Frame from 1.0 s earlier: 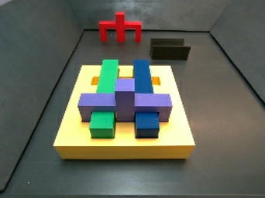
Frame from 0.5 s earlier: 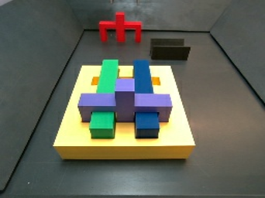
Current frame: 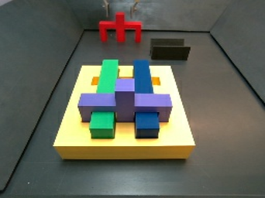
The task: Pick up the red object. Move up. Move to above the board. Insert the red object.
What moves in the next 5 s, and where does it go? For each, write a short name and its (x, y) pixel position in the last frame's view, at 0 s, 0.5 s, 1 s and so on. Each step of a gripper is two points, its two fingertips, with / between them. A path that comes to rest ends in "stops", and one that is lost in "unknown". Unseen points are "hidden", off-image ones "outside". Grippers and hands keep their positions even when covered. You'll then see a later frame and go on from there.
red three-legged block: (120, 28) (120, 28) (118, 27) (119, 26) (119, 25) (119, 22) (118, 11) hidden hidden hidden (124, 0)
robot gripper: (107, 17)/(131, 18) (106, 19)/(130, 19) (113, 19)/(123, 19) (113, 18)/(124, 18) (113, 17)/(124, 17) (113, 13)/(124, 13) (113, 1)/(124, 1) outside outside outside outside

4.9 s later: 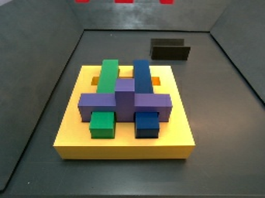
red three-legged block: (124, 0) (125, 0) (127, 18) (129, 36) (129, 47) (127, 49) (126, 51) (125, 54) (127, 56) (125, 61) (126, 64)
robot gripper: outside outside outside outside (120, 35)/(139, 36) (118, 37)/(137, 38) (116, 39)/(135, 40) (116, 41)/(135, 42) (118, 45)/(137, 45) (116, 49)/(135, 50) (117, 53)/(136, 54)

